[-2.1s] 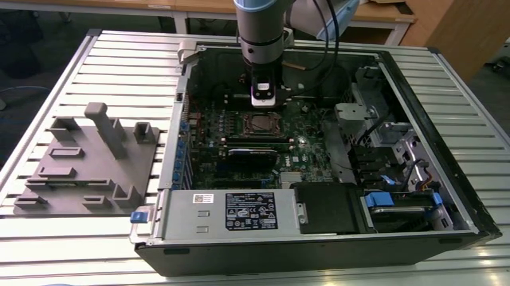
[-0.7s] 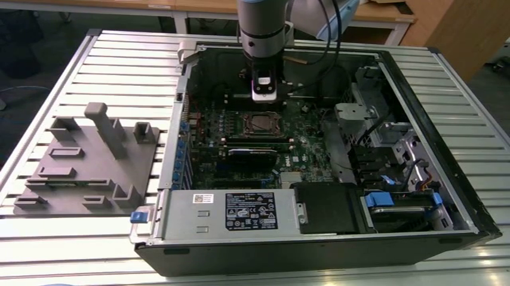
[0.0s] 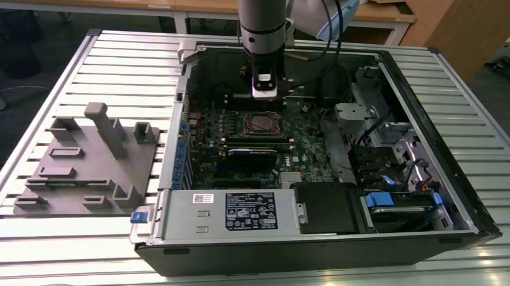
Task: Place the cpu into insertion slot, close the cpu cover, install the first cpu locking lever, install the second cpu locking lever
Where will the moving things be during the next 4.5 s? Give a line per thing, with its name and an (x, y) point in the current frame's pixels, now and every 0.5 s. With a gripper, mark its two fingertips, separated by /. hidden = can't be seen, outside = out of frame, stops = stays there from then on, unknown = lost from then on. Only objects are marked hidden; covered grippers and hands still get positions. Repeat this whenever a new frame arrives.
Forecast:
gripper: (267, 106)/(267, 106) (267, 106)/(267, 106) (266, 110)/(266, 110) (265, 115)/(265, 115) stops

